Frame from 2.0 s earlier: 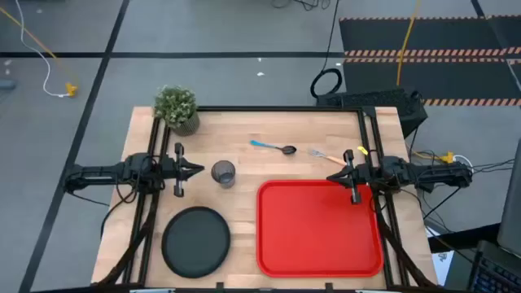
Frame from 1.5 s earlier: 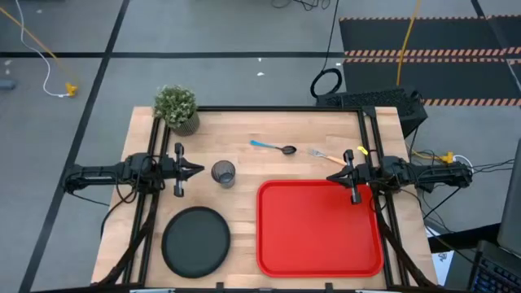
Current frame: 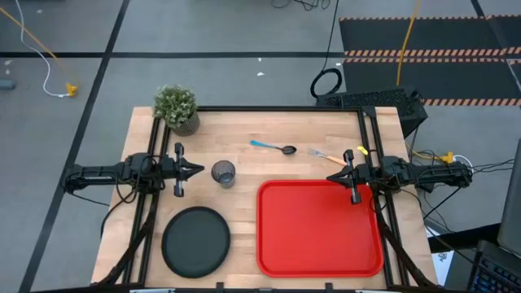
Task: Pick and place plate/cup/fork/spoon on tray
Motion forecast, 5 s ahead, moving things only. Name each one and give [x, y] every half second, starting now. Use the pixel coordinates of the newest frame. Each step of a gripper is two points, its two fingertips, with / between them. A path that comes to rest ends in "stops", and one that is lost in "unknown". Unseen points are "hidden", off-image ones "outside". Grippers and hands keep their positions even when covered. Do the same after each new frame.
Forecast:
robot's left gripper: [205, 168]/[205, 170] [205, 168]/[205, 170] [205, 168]/[205, 170] [205, 168]/[205, 170] [204, 166]/[204, 168] [203, 165]/[203, 166] [196, 158]/[196, 160] [194, 149]/[194, 150] [218, 146]/[218, 148] [231, 150]/[231, 152] [228, 152]/[228, 153]

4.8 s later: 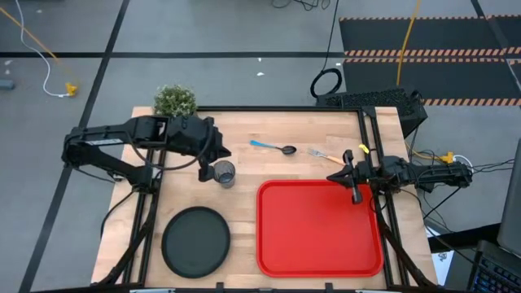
translucent gray cup: [224, 173] [224, 173] [224, 173] [224, 173] [224, 173] [224, 173] [225, 173] [244, 172] [264, 179] [273, 190] [269, 192]
robot's left gripper: [231, 152]/[231, 154] [229, 156]/[229, 157] [227, 163]/[227, 165] [224, 172]/[224, 174] [226, 175]/[227, 186] [225, 178]/[226, 188] [226, 183]/[226, 184] [242, 183]/[242, 183] [257, 191]/[257, 191] [267, 200]/[267, 201] [265, 202]/[264, 203]
robot's right gripper: [326, 180]/[326, 180] [334, 173]/[334, 173] [323, 159]/[323, 159] [312, 167]/[312, 167] [308, 169]/[308, 169] [308, 171]/[308, 171] stops

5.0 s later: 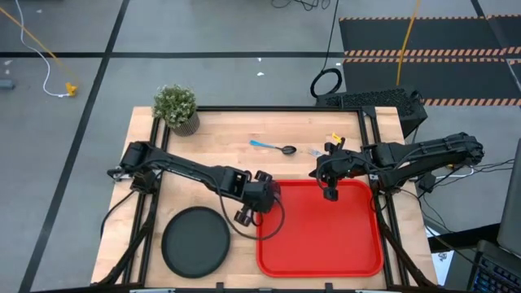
robot's left gripper: [265, 202]/[264, 203] [266, 196]/[264, 200] [268, 196]/[266, 202] [266, 198]/[264, 204] [256, 206]/[255, 214] [243, 230]/[243, 238] [225, 246]/[229, 252] [218, 253]/[224, 257] [227, 257]/[232, 261] [225, 253]/[230, 258] [222, 262]/[222, 262]
robot's right gripper: [308, 175]/[308, 175] [308, 175]/[308, 175] [308, 175]/[308, 175] [307, 174]/[307, 174] [305, 192]/[305, 192] [311, 219]/[311, 219] [309, 232]/[309, 232] [305, 241]/[305, 241] stops

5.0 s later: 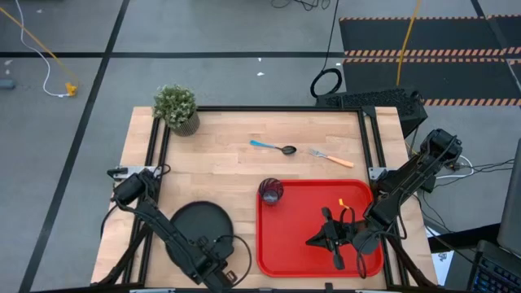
dark round plate: [199, 236] [209, 237] [218, 241] [222, 243] [225, 245] [226, 245] [227, 243] [225, 237] [222, 223] [239, 204] [282, 188]
robot's left gripper: [222, 262]/[222, 262] [218, 272]/[218, 272] [213, 276]/[213, 276] [215, 280]/[215, 280] [215, 280]/[215, 280] [215, 280]/[215, 280] [216, 277]/[216, 277] [216, 263]/[216, 269] [216, 259]/[217, 266] [215, 255]/[217, 262] [227, 240]/[230, 247]
robot's right gripper: [306, 244]/[306, 244] [304, 238]/[304, 238] [286, 255]/[285, 250] [262, 275]/[258, 265] [258, 271]/[253, 262] [256, 262]/[253, 257] [256, 261]/[256, 260] [249, 257]/[249, 257] [242, 248]/[242, 248] [258, 225]/[258, 225] [296, 218]/[296, 218]

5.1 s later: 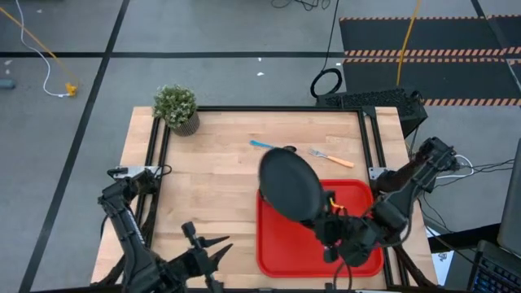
dark round plate: [291, 185] [319, 203] [325, 221] [320, 222] [316, 224] [314, 225] stops
robot's left gripper: [229, 237]/[232, 244] [236, 230]/[240, 237] [238, 227]/[242, 233] [239, 228]/[242, 234] [240, 229]/[243, 236] [240, 230]/[243, 236] [240, 230]/[243, 236] [241, 227]/[244, 233] [244, 203]/[247, 209] [242, 184]/[244, 189] [227, 176]/[230, 180]
robot's right gripper: [302, 221]/[302, 221] [322, 234]/[322, 234] [325, 251]/[325, 251] [321, 251]/[321, 251] [317, 256]/[317, 255] [313, 259]/[313, 258] [312, 263]/[312, 255] [311, 253]/[311, 245] [310, 211]/[312, 203] [308, 188]/[310, 181] [307, 179]/[308, 172]

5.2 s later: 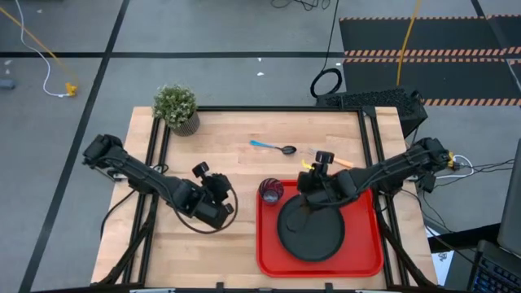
fork with peach handle: [331, 158] hidden [331, 158] [331, 158] [331, 158] [331, 158] [331, 158] [332, 159] [333, 163] [337, 170] [338, 170]
robot's left gripper: [228, 178]/[230, 183] [230, 178]/[232, 183] [236, 179]/[238, 185] [237, 177]/[240, 182] [237, 177]/[240, 182] [240, 178]/[242, 183] stops
robot's right gripper: [306, 172]/[308, 166] [307, 159]/[308, 152] [305, 160]/[306, 154] [321, 158]/[323, 152] [323, 158]/[325, 152] [320, 158]/[323, 149] [321, 158]/[323, 150] [321, 156]/[322, 155] [321, 158]/[321, 158] [330, 169]/[330, 169] [333, 164]/[333, 164]

